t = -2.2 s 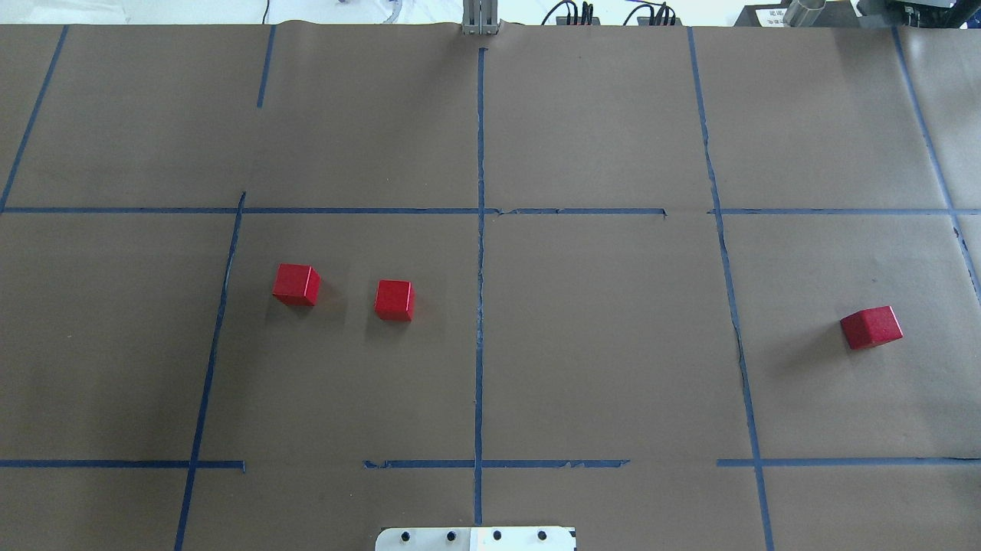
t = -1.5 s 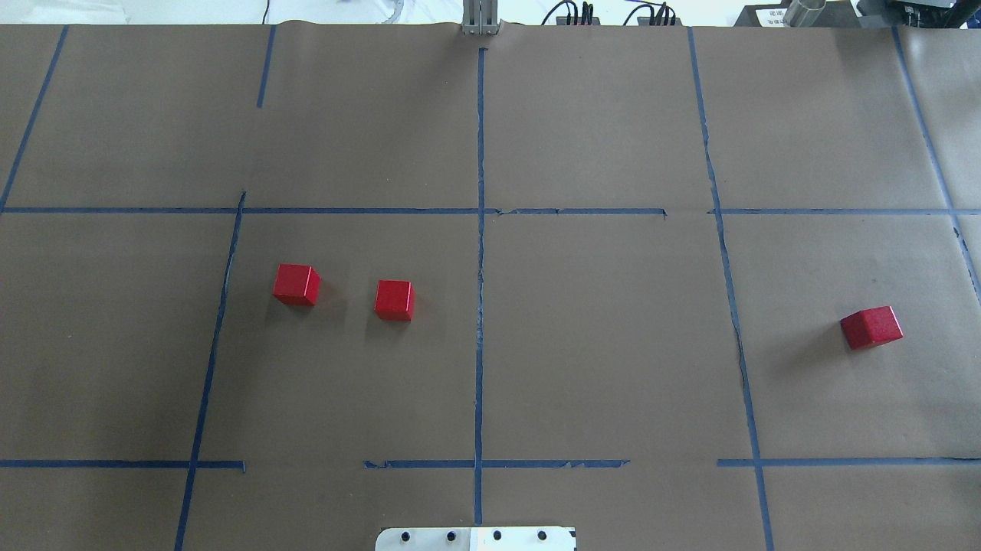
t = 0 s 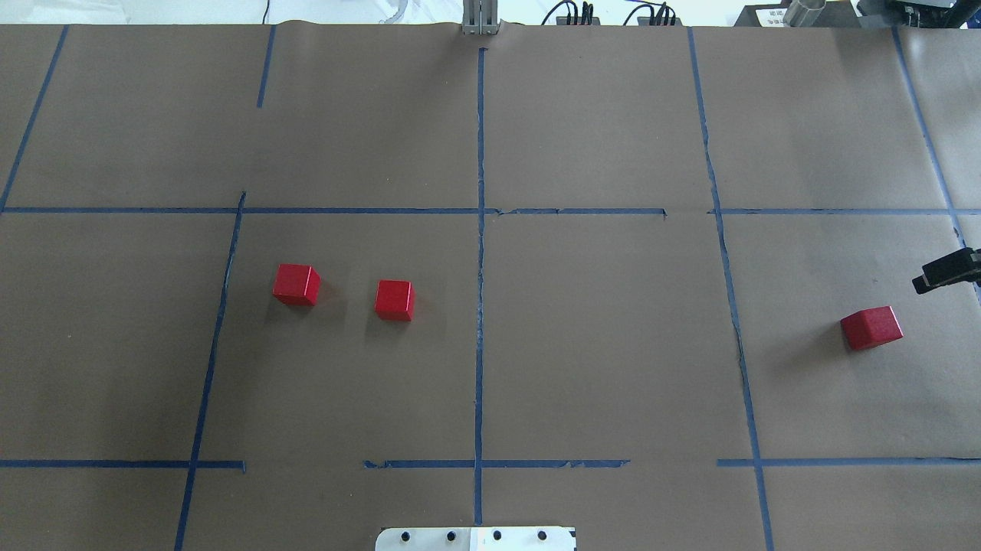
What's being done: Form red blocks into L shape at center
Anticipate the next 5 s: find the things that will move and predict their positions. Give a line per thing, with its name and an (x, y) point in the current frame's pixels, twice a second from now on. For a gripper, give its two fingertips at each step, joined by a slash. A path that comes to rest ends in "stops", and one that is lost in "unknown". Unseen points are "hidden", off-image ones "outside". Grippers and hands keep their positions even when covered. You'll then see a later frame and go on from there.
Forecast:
red cube: (871, 328) (871, 328) (871, 328) (871, 328) (872, 329) (861, 323) (758, 302) (569, 313) (494, 320) (483, 321) (483, 320)
robot's right gripper: (895, 293)/(951, 286) (868, 309)/(923, 299) (861, 321)/(915, 310) (853, 327)/(906, 315) (851, 329)/(886, 321) (823, 310)/(854, 304) (672, 302)/(704, 300) (522, 312)/(556, 317) (465, 317)/(498, 323) stops

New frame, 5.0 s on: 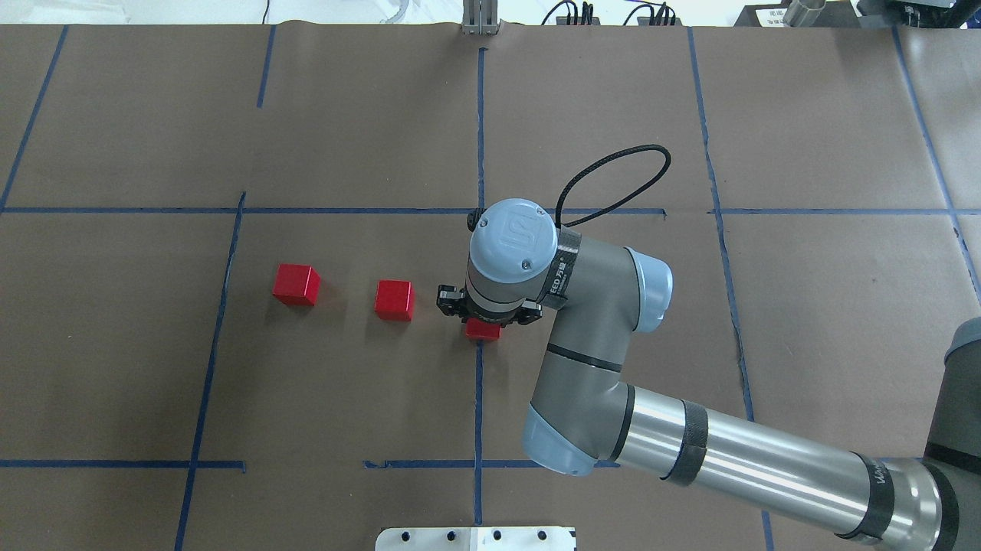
red cube: (394, 300) (394, 300) (394, 300) (394, 300) (394, 300) (394, 300) (394, 300) (394, 300) (394, 300) (395, 301) (419, 287)
robot's left gripper: outside outside outside outside outside/(28, 227) (158, 233)/(210, 232) (295, 289)/(351, 287) (345, 308)/(403, 303) (363, 311)/(419, 306) (369, 299)/(420, 295) (403, 285)/(436, 282)
robot's right gripper: (470, 317)/(503, 320) (470, 316)/(503, 318) (457, 312)/(514, 315) (464, 293)/(522, 297) (535, 263)/(597, 272) (634, 247)/(694, 254) (707, 251)/(766, 253) (716, 254)/(775, 255) stops

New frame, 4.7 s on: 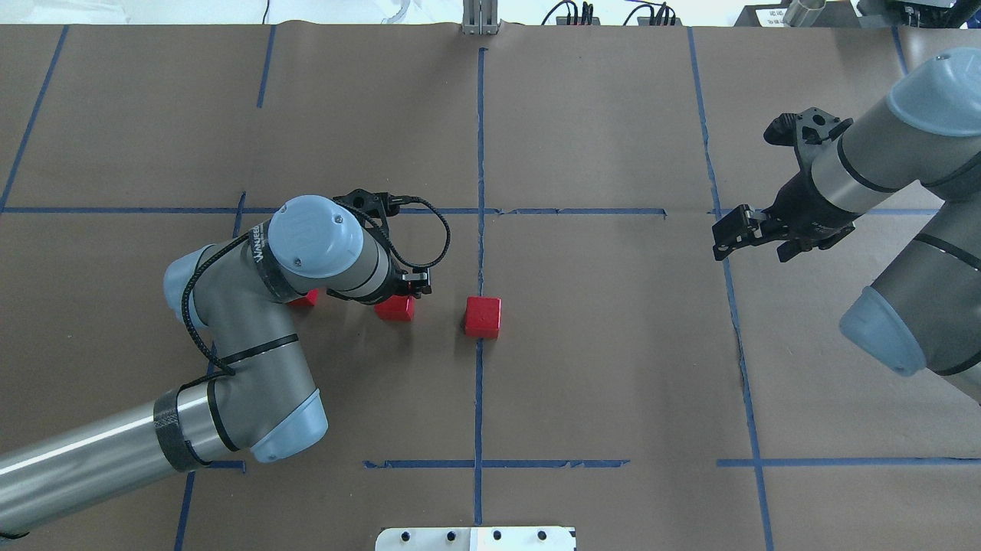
red cube: (395, 302) (431, 280) (460, 268) (473, 280) (481, 284) stops
robot's left gripper: (375, 297)/(421, 294) (415, 275)/(449, 272) (446, 261)/(479, 257) (460, 279)/(493, 275) (469, 280)/(502, 276) (468, 281)/(501, 277) (467, 281)/(500, 277) (466, 282)/(501, 278) (456, 281)/(510, 275) (417, 255)/(474, 247) (307, 235)/(364, 238)

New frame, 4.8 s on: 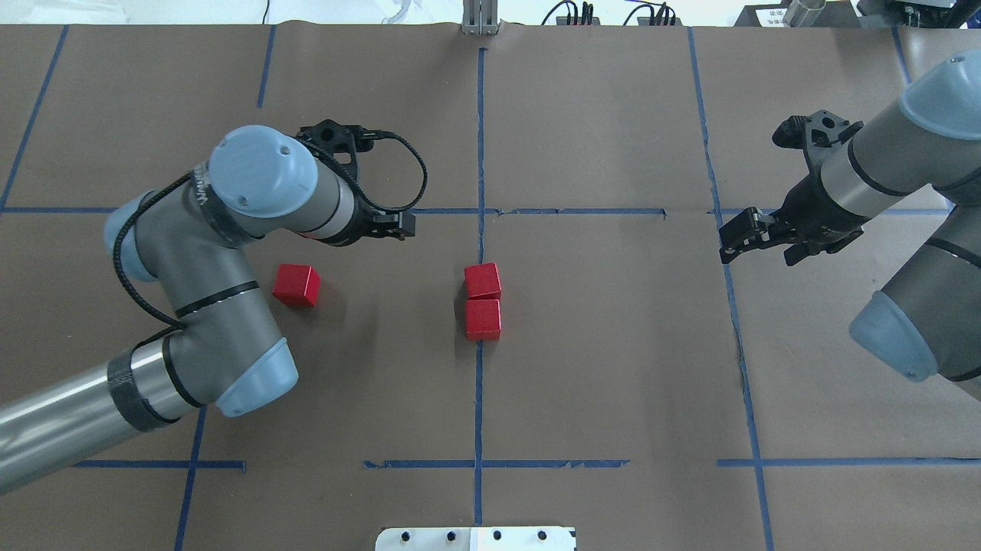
red cube: (296, 285) (296, 285) (296, 285) (296, 285) (295, 285) (316, 274) (348, 257) (381, 273) (405, 280) (431, 286) (440, 289)
robot's left gripper: (342, 236)/(400, 236) (272, 252)/(328, 258) (266, 271)/(321, 277) (264, 277)/(319, 282) (278, 281)/(313, 285) (298, 269)/(331, 267) (333, 266)/(361, 245) (377, 293)/(387, 260) (407, 298)/(406, 265) (430, 303)/(428, 270) (443, 310)/(441, 277)

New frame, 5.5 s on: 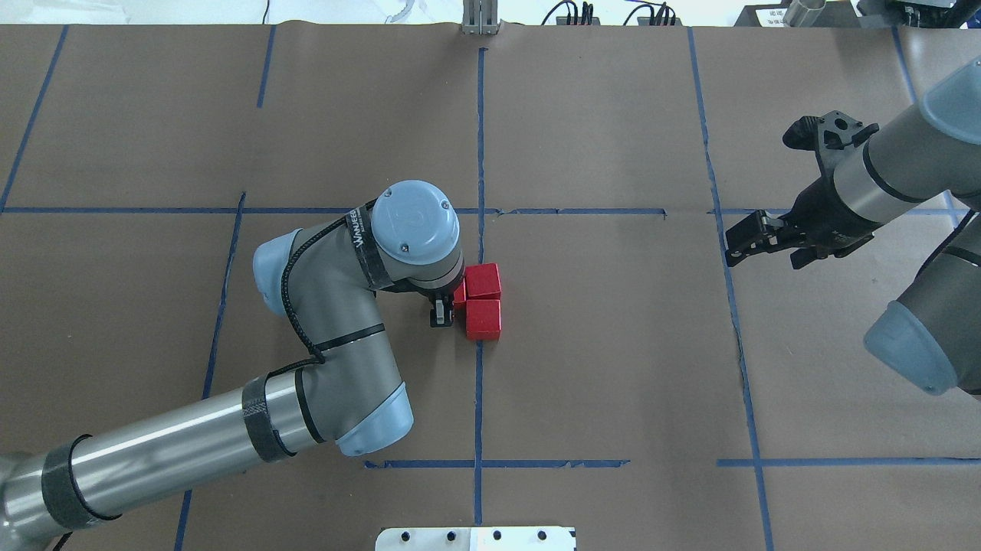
robot's left gripper: (447, 308)/(446, 275) (450, 307)/(448, 274) (453, 309)/(452, 276) (449, 317)/(452, 266) (444, 293)/(447, 236) (400, 280)/(416, 220) (279, 279)/(325, 230) (119, 259)/(186, 235) outside/(22, 224) outside outside
robot's right gripper: (730, 261)/(790, 263) (732, 263)/(792, 265) (732, 263)/(792, 265) (732, 264)/(792, 266) (732, 264)/(793, 266) (744, 259)/(805, 262) (831, 236)/(893, 237) (960, 255)/outside outside outside outside

